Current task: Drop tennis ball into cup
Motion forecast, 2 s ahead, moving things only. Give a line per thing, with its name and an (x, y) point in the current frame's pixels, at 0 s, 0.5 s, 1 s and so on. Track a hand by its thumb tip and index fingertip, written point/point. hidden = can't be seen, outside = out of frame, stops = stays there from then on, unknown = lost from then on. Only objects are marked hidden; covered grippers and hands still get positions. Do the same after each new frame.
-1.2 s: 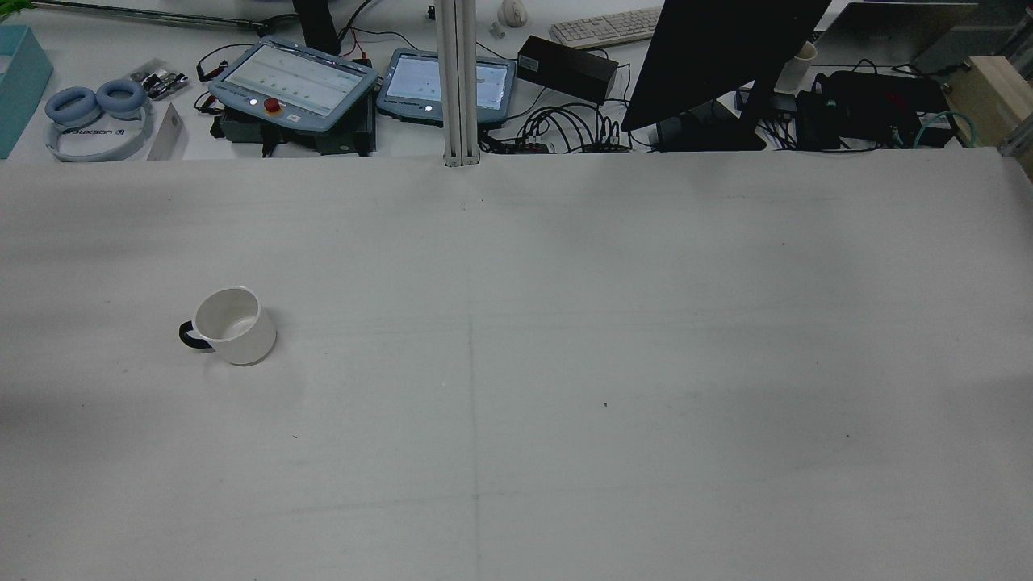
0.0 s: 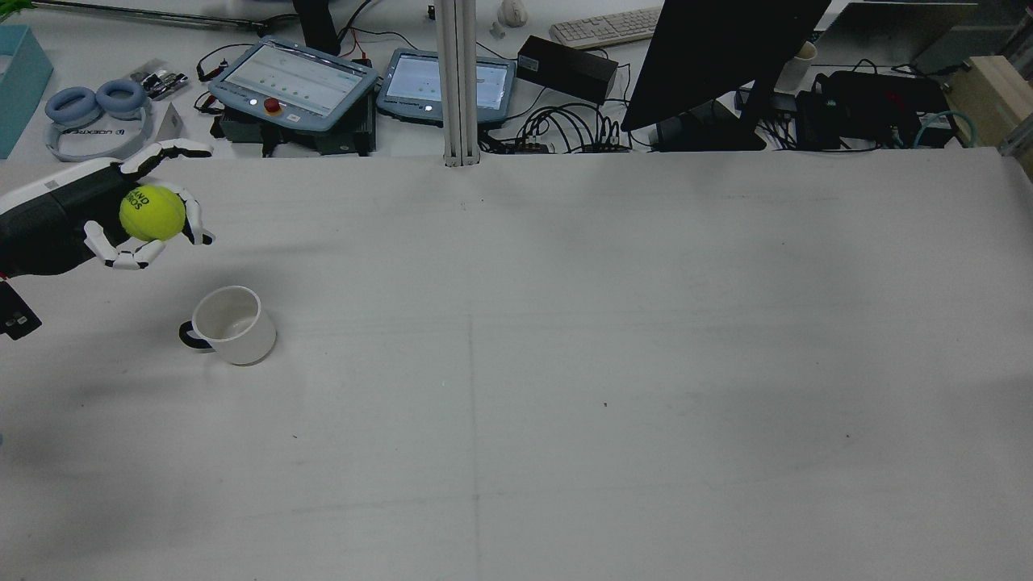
yellow tennis ball: (152, 213) (185, 255) (218, 296) (233, 319) (237, 328)
black and white robot hand: (161, 244)/(210, 240) (182, 258)/(223, 253) (203, 272)/(236, 265) (167, 229)/(202, 229) (139, 197)/(178, 203)

